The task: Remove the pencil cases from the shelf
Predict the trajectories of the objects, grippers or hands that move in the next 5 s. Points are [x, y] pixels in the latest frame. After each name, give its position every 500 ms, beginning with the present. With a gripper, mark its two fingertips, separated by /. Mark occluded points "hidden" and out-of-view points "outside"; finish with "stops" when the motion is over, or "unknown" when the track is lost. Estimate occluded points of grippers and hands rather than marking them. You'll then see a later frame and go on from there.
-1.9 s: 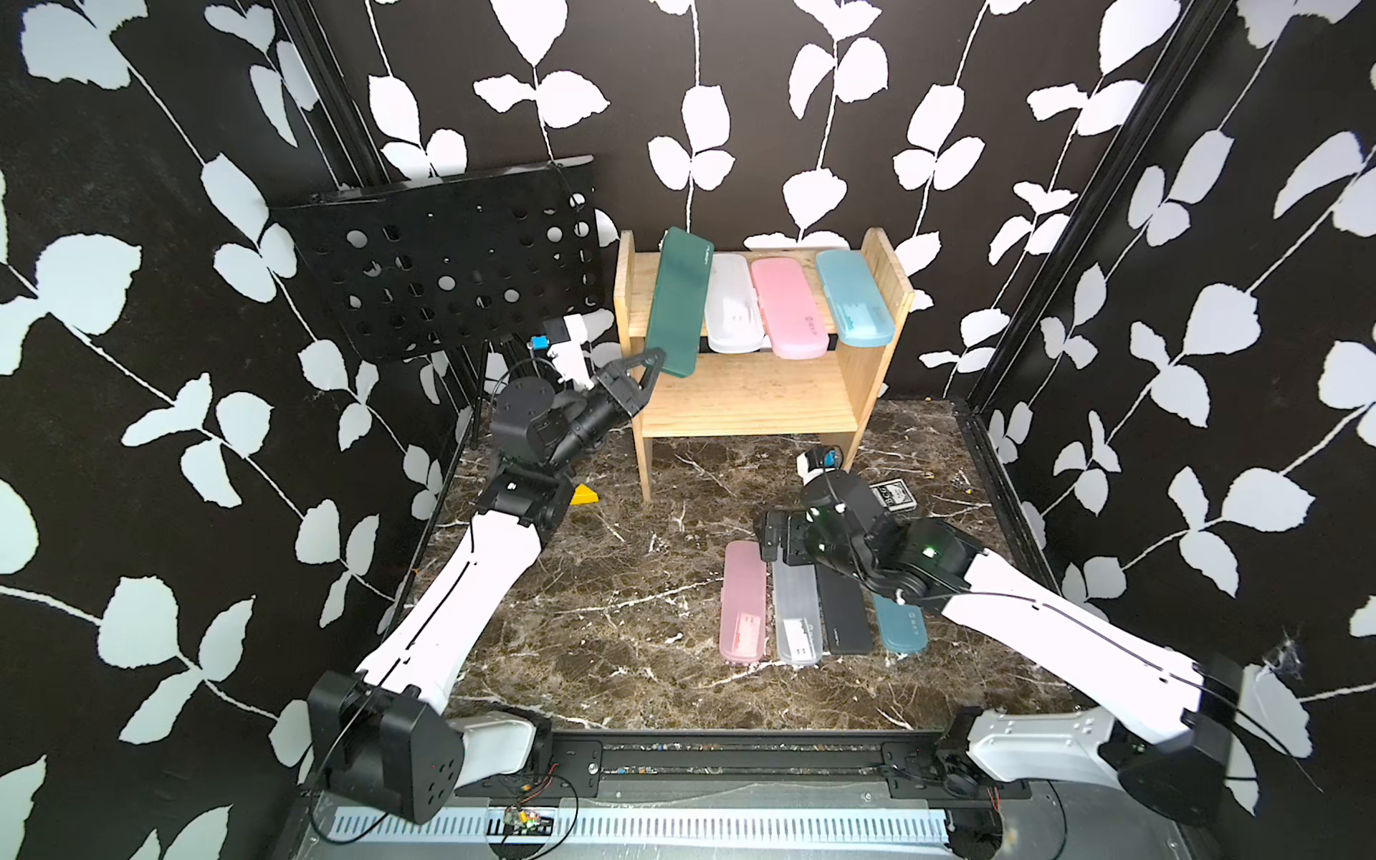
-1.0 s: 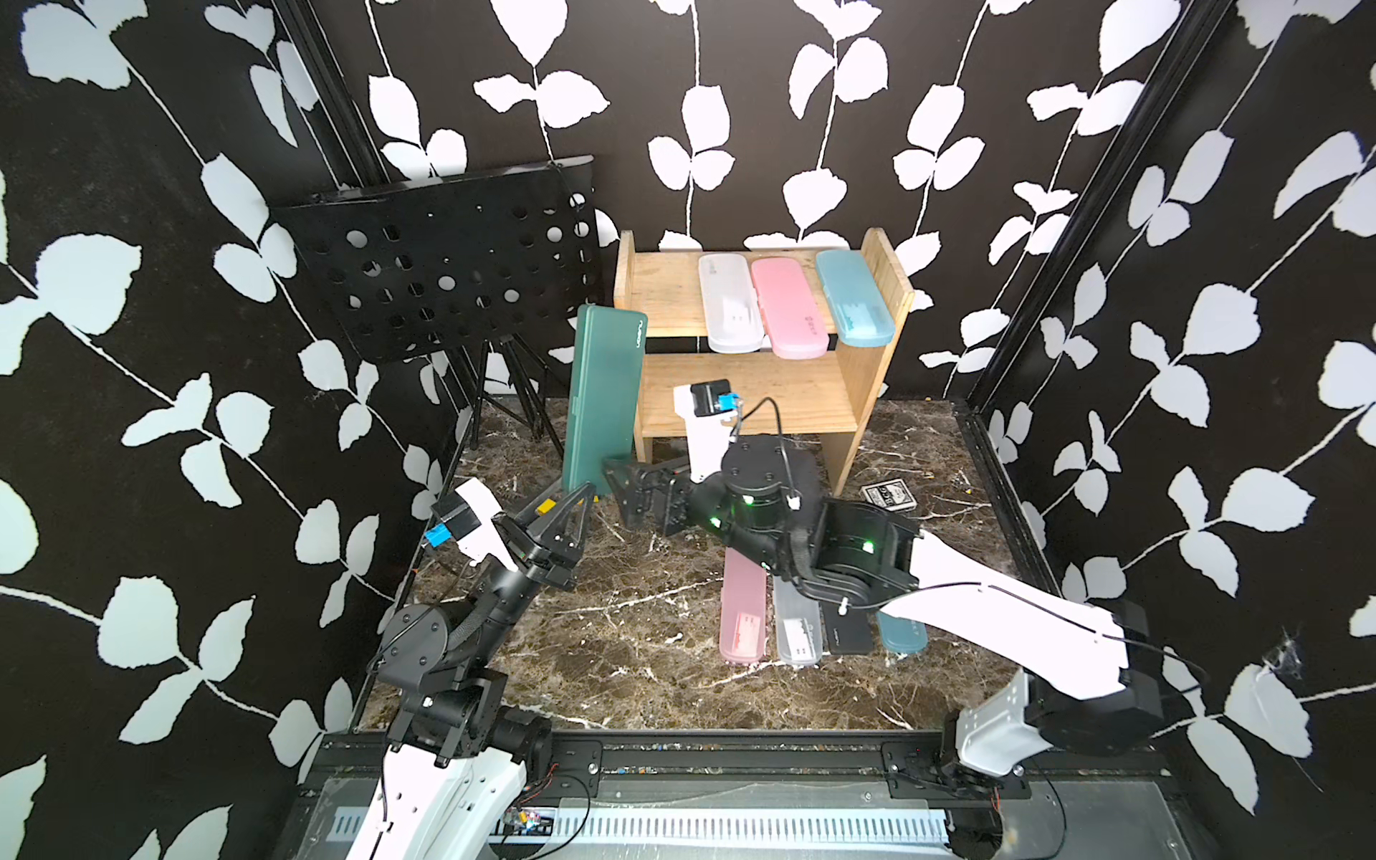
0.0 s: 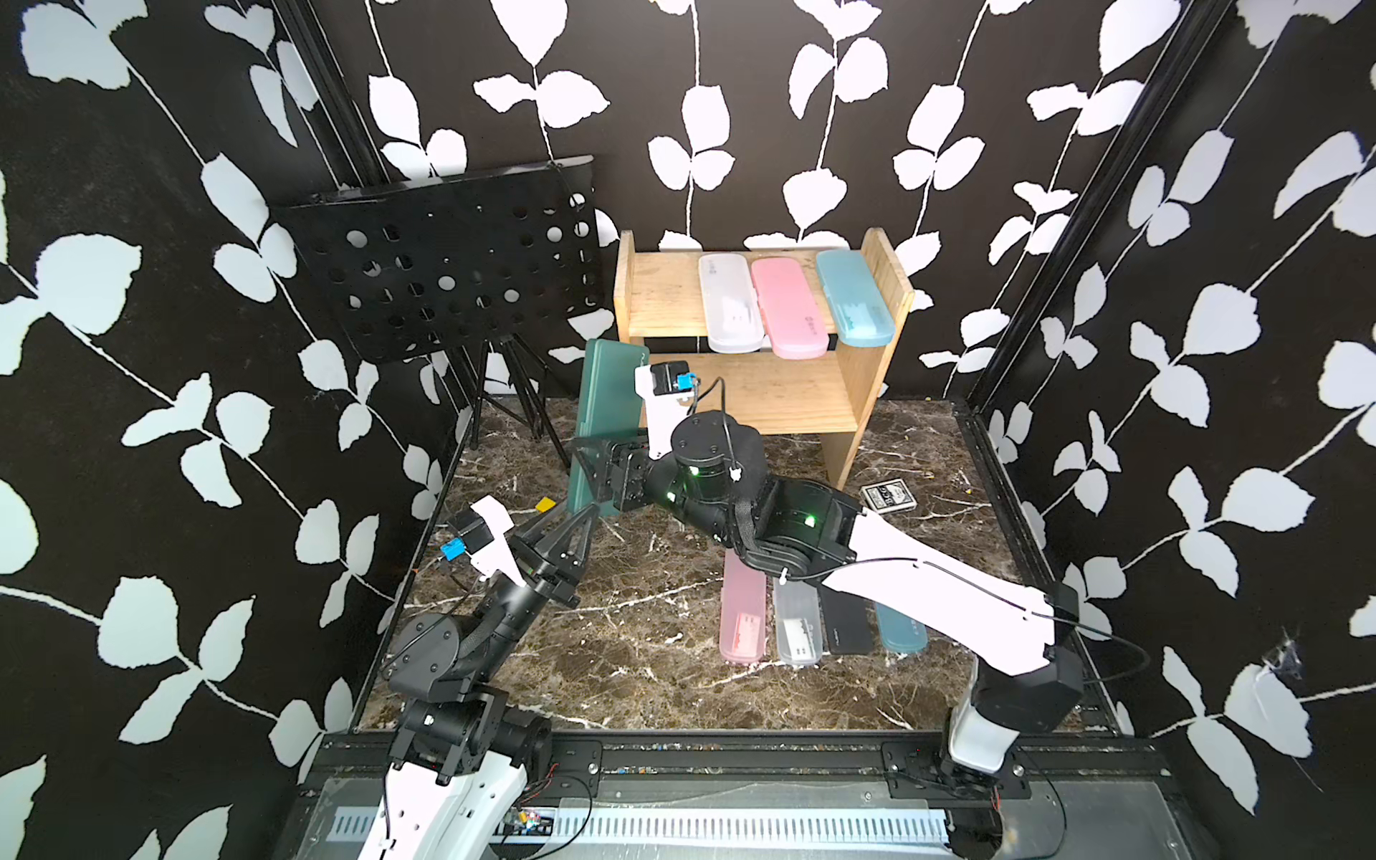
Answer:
dark green pencil case: [608, 426] [713, 461] [722, 564] [699, 587] [690, 598] stops
robot's left gripper: [584, 498]/[593, 504] [550, 485]/[600, 502] [554, 483]/[605, 484] [554, 492]/[605, 491] [559, 500]/[608, 496] [561, 499]/[609, 495] [635, 455]/[666, 439] [691, 380]/[719, 353] [710, 350]/[733, 325] [720, 336]/[730, 324] [721, 328]/[725, 324]
robot's right gripper: [578, 442]/[625, 434] [706, 467]/[750, 462] [688, 578]/[729, 574] [665, 593]/[705, 592] [670, 599]/[711, 598] [666, 593]/[718, 589] [761, 519]/[817, 529] [794, 529]/[852, 539] stops

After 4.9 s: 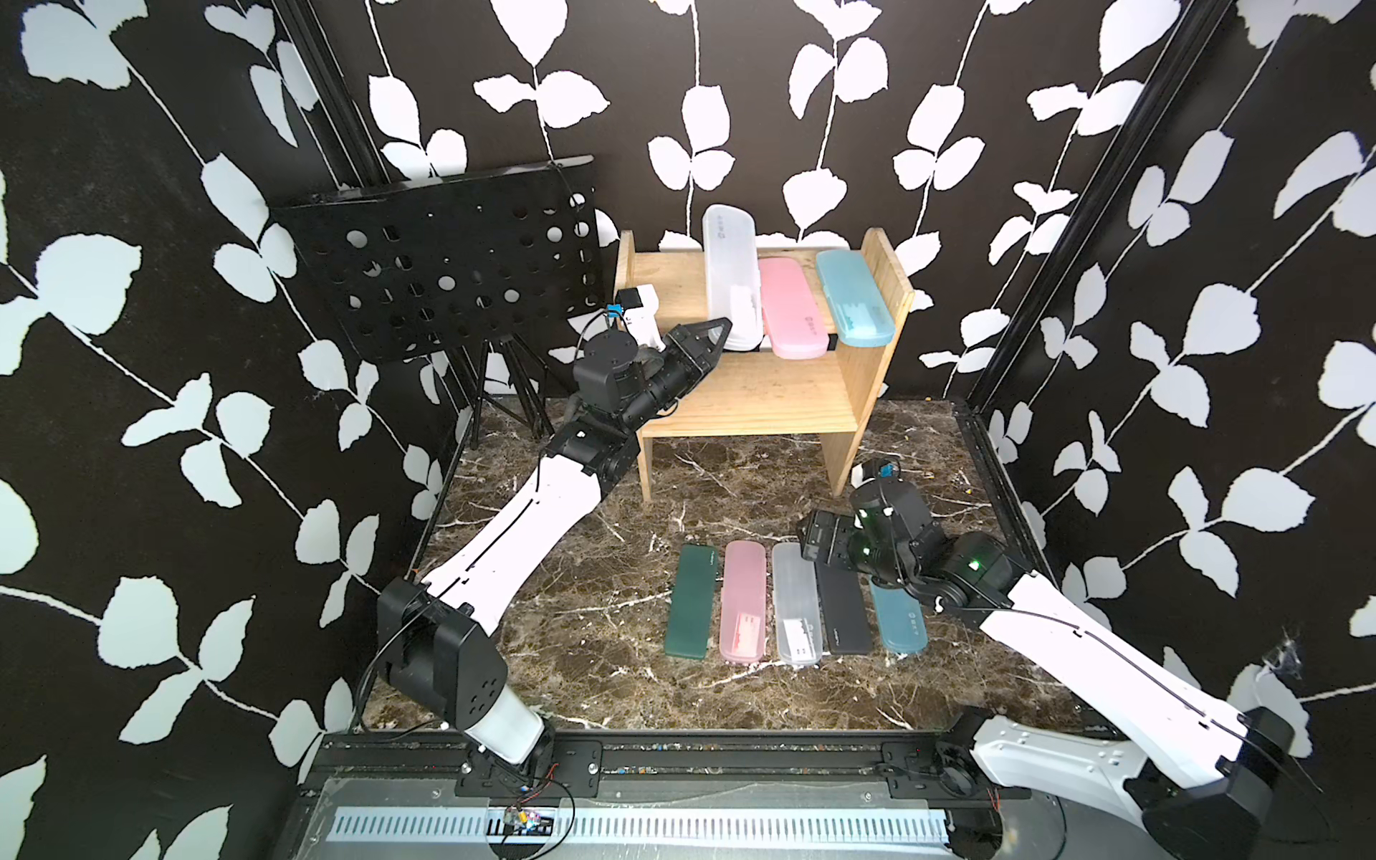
translucent white pencil case: [733, 277] [686, 342] [656, 406] [647, 428] [656, 445] [667, 456] [687, 503] [658, 558] [643, 588] stops
robot's left gripper: [722, 327]/[726, 322] [674, 403]/[680, 404] [638, 479]/[644, 482] [630, 495]/[636, 498] [638, 508]/[644, 512] [635, 511]/[643, 516] [548, 508]/[605, 520] [536, 516]/[597, 525] [538, 521]/[599, 529] [537, 521]/[598, 528] [601, 489]/[647, 489]
robot's right gripper: [799, 528]/[854, 539] [744, 524]/[805, 508] [636, 486]/[701, 461] [620, 446]/[685, 432] [622, 445]/[673, 445] [630, 443]/[670, 445] [659, 501]/[700, 505] [623, 578]/[664, 580] [620, 577]/[666, 580] [622, 571]/[673, 572] [710, 489]/[767, 495]

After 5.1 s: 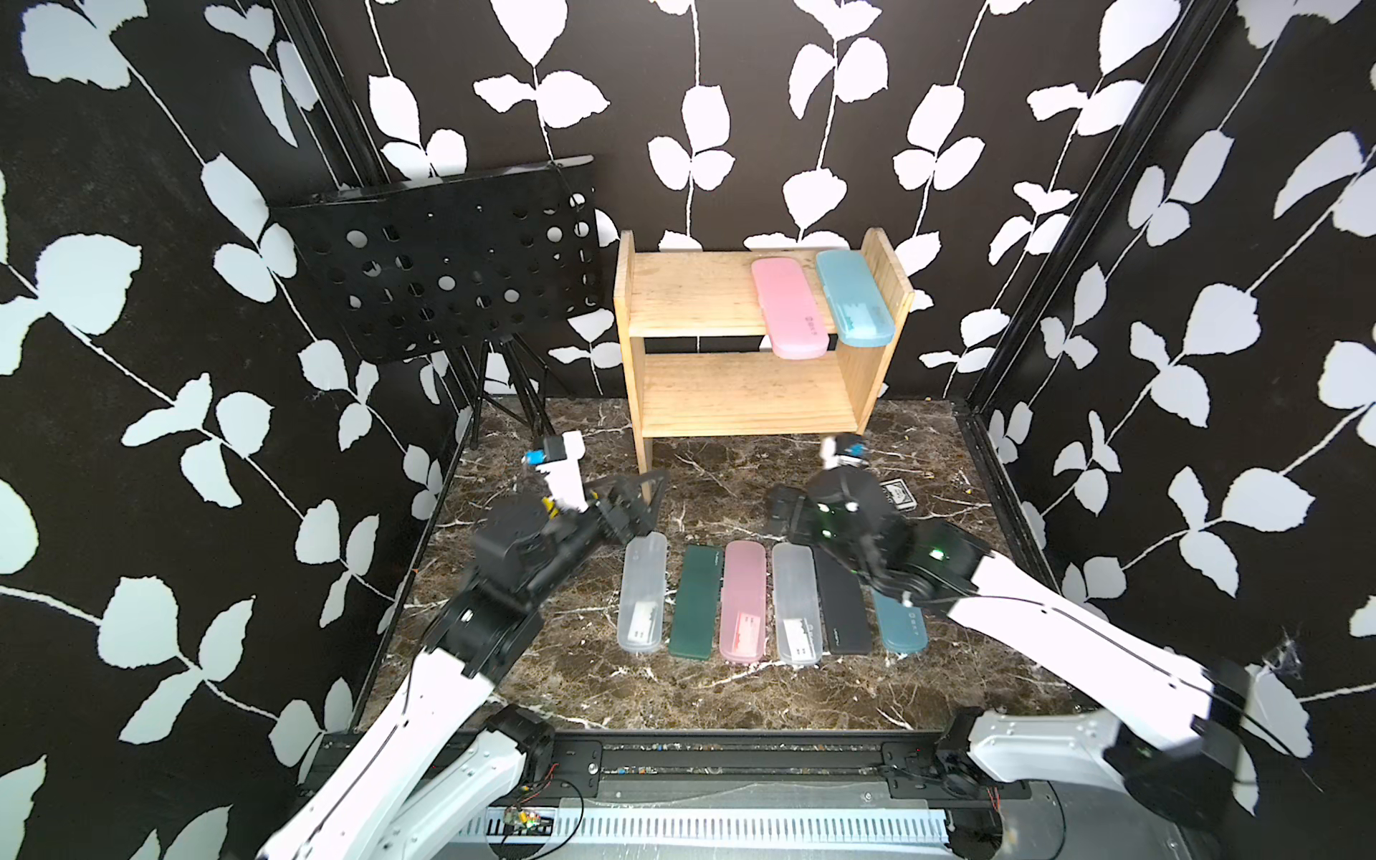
pink pencil case: [789, 307] [789, 307] [789, 307] [770, 326] [751, 345] [707, 413] [675, 445] [669, 456] [664, 485] [620, 558] [583, 579]
robot's left gripper: [627, 478]/[667, 473] [726, 395]/[763, 383] [765, 351]/[801, 332] [782, 343]/[798, 333] [765, 376]/[770, 375] [695, 474]/[701, 477] [665, 509]/[671, 512] [659, 518]/[665, 522] [557, 513]/[617, 517] [456, 531]/[532, 518] [461, 537]/[537, 526]
robot's right gripper: [766, 495]/[825, 505] [840, 511]/[899, 528] [836, 514]/[894, 532] [839, 513]/[896, 531] [831, 511]/[889, 523] [715, 468]/[770, 459] [650, 461]/[707, 449] [647, 463]/[690, 454] [659, 480]/[703, 475] [592, 564]/[634, 561] [559, 573]/[602, 571]

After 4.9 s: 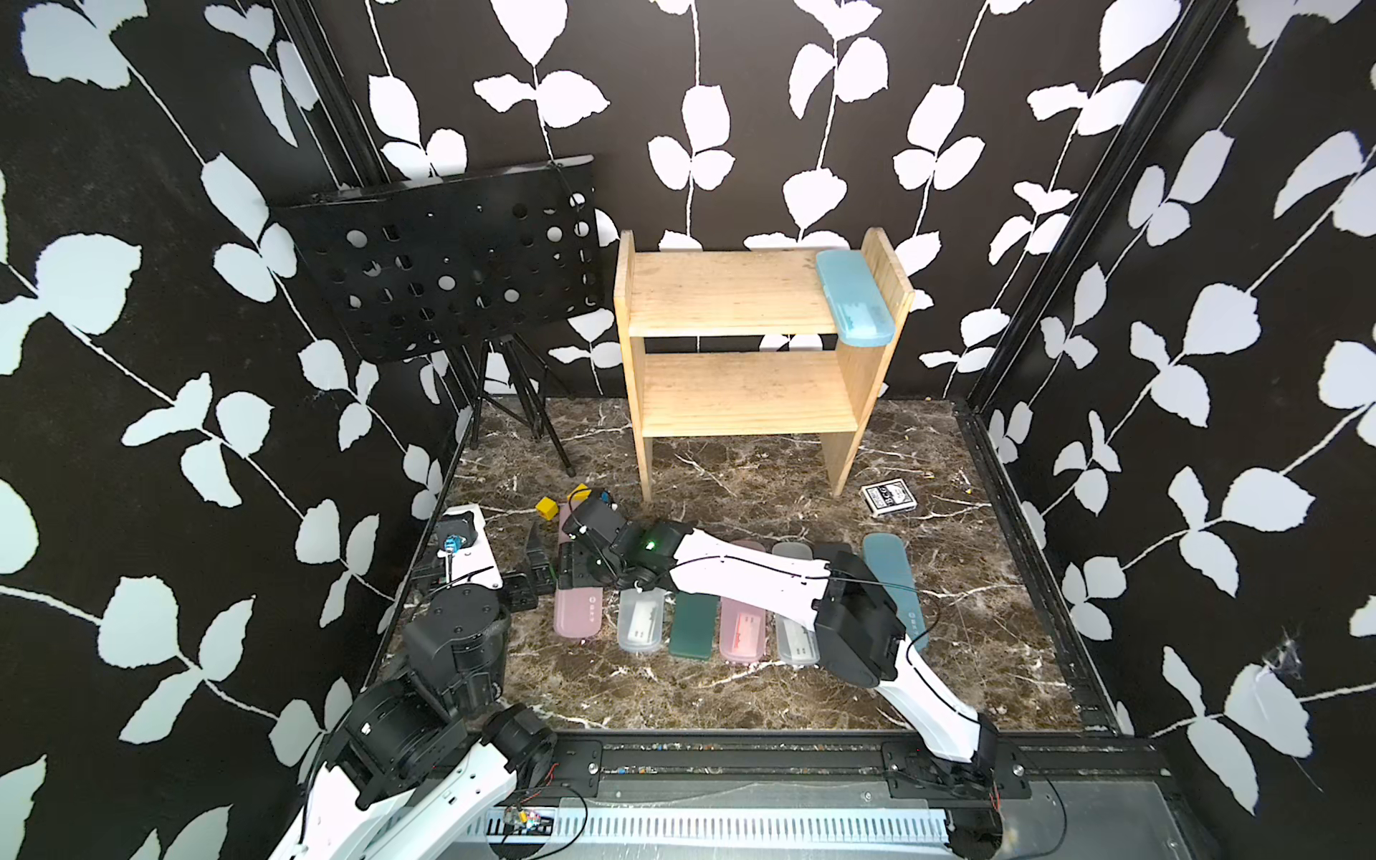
light blue pencil case: [854, 297] [854, 297] [854, 297] [854, 297] [854, 297] [854, 297] [854, 297] [854, 297] [812, 362] [764, 433] [718, 467]
robot's left gripper: [461, 536]/[537, 525] [463, 539]/[538, 528] [474, 536]/[549, 528] [539, 507]/[604, 508] [574, 497]/[635, 501] [571, 496]/[632, 501] [572, 496]/[634, 501] [572, 495]/[634, 500] [578, 496]/[639, 500] [666, 466]/[711, 463] [675, 465]/[710, 449]
robot's right gripper: [557, 569]/[599, 568] [572, 588]/[614, 587] [572, 573]/[626, 572] [702, 464]/[754, 476] [843, 372]/[873, 408] [851, 343]/[868, 385] [878, 301]/[886, 344] [871, 310]/[874, 333] [877, 332]/[880, 339] [790, 479]/[801, 474] [740, 512]/[752, 504]

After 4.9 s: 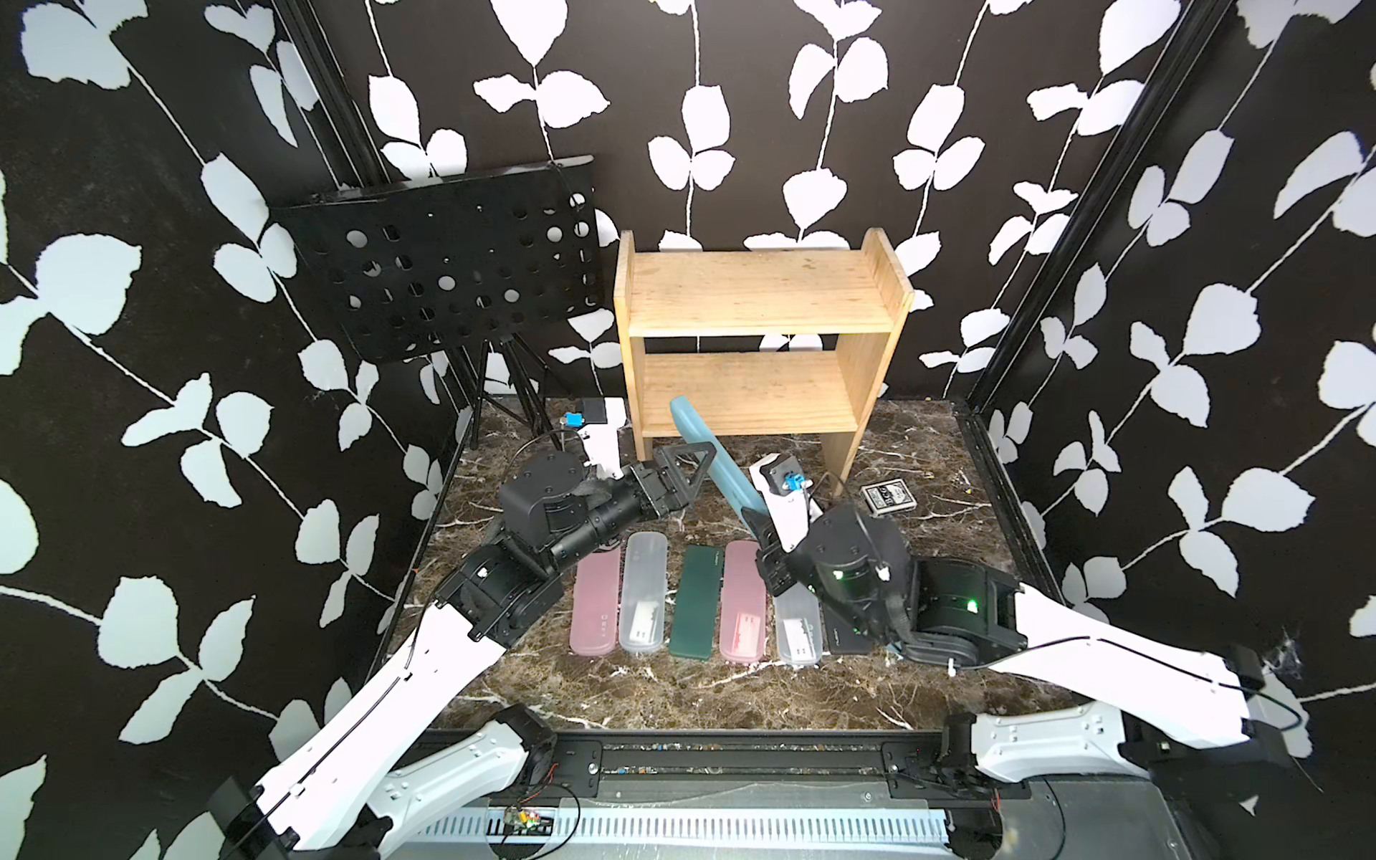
light blue pencil case: [722, 469] [707, 462] [707, 458] [707, 464] [703, 468] [628, 497] [565, 556] [555, 571] [547, 582] [545, 588] [544, 594]
robot's left gripper: [675, 462]/[712, 449] [677, 470]/[707, 448] [685, 458]/[707, 436] [690, 455]/[707, 433] [688, 457]/[701, 438] [606, 482]/[646, 473] [539, 543]/[580, 552] [535, 556]/[574, 562] [533, 564]/[570, 571] [524, 565]/[574, 575] [522, 517]/[579, 518]
robot's right gripper: [743, 512]/[756, 503] [730, 515]/[743, 506] [729, 512]/[742, 503] [730, 517]/[743, 509] [723, 522]/[738, 513] [751, 534]/[817, 502] [820, 533]/[885, 513] [821, 529]/[883, 516] [802, 534]/[862, 521] [802, 535]/[860, 522] [817, 516]/[880, 501]

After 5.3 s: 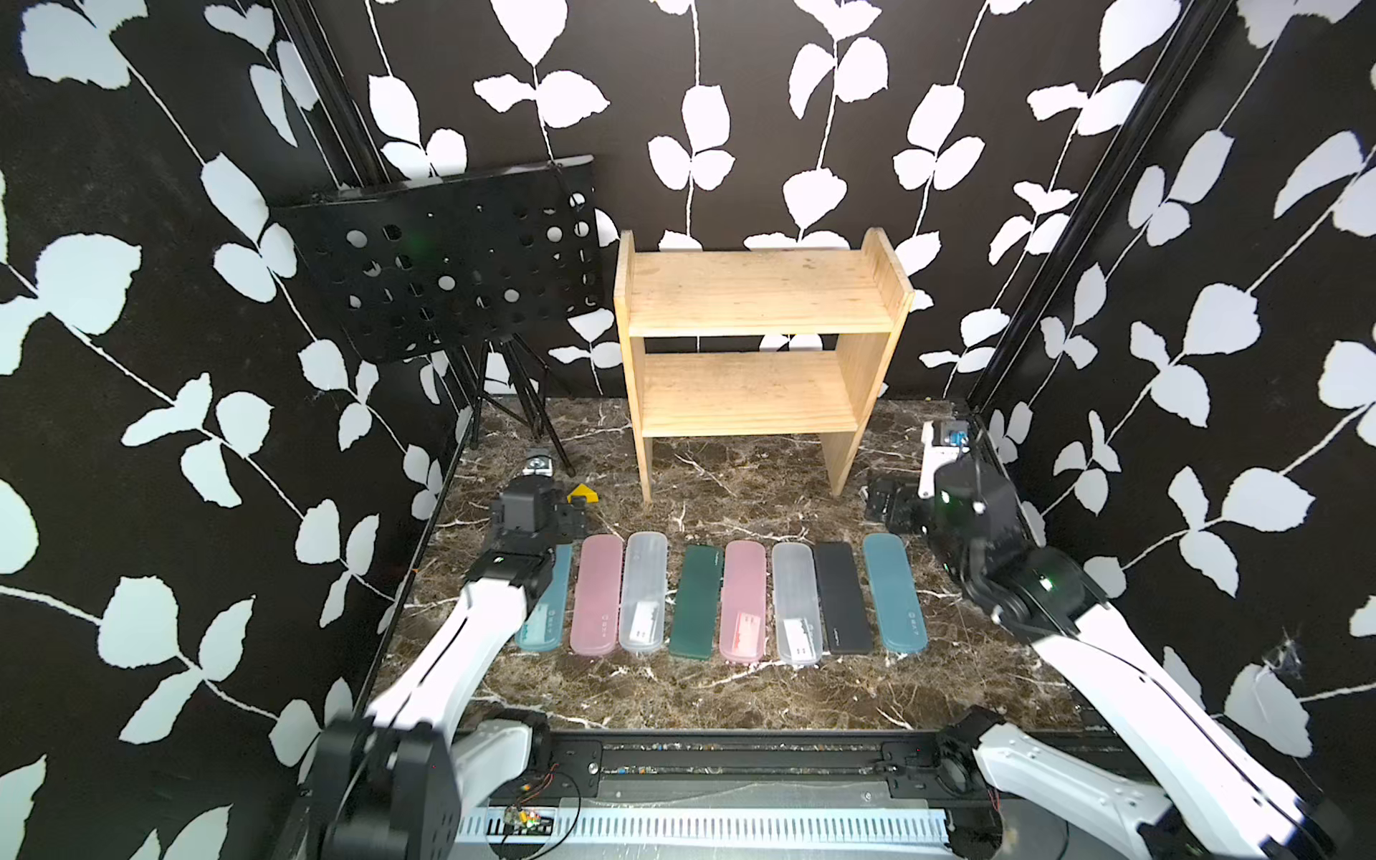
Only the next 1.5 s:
robot's right gripper: [868, 473]/[935, 475] [906, 500]/[967, 509] [892, 522]/[947, 524] [889, 511]/[943, 514]

